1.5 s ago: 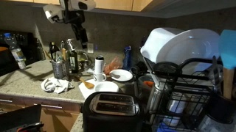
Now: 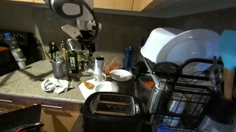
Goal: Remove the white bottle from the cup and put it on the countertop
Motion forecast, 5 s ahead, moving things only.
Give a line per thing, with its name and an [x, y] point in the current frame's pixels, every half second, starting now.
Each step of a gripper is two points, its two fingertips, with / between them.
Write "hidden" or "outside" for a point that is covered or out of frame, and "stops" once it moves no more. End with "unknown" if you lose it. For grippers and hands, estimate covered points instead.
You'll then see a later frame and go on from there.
white bottle with black cap: [99, 68] [99, 68] [99, 68] [99, 68] [99, 68] [99, 68] [98, 68] [98, 68] [99, 66] [101, 60] [104, 54]
gripper: [91, 56]/[84, 50] [98, 58]/[91, 52] [102, 58]/[94, 53] [104, 56]/[95, 52] [103, 57]/[94, 53] [103, 58]/[94, 55] [102, 60]/[95, 57] [102, 60]/[96, 58] [103, 57]/[97, 55] [106, 51]/[100, 48] [108, 43]/[102, 41]

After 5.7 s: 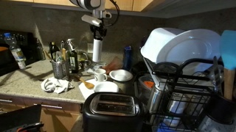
white bottle with black cap: [97, 49] [91, 53] [87, 58] [85, 62] [84, 64] [85, 65] [85, 67] stops
gripper: [102, 40]/[96, 38] [95, 44]/[89, 41] [92, 49]/[86, 46] [89, 53]/[83, 50] [88, 55]/[82, 52] [89, 57]/[83, 54] [88, 59]/[81, 57] [88, 59]/[81, 57] [89, 58]/[80, 55] [95, 54]/[86, 52] [98, 53]/[90, 51]

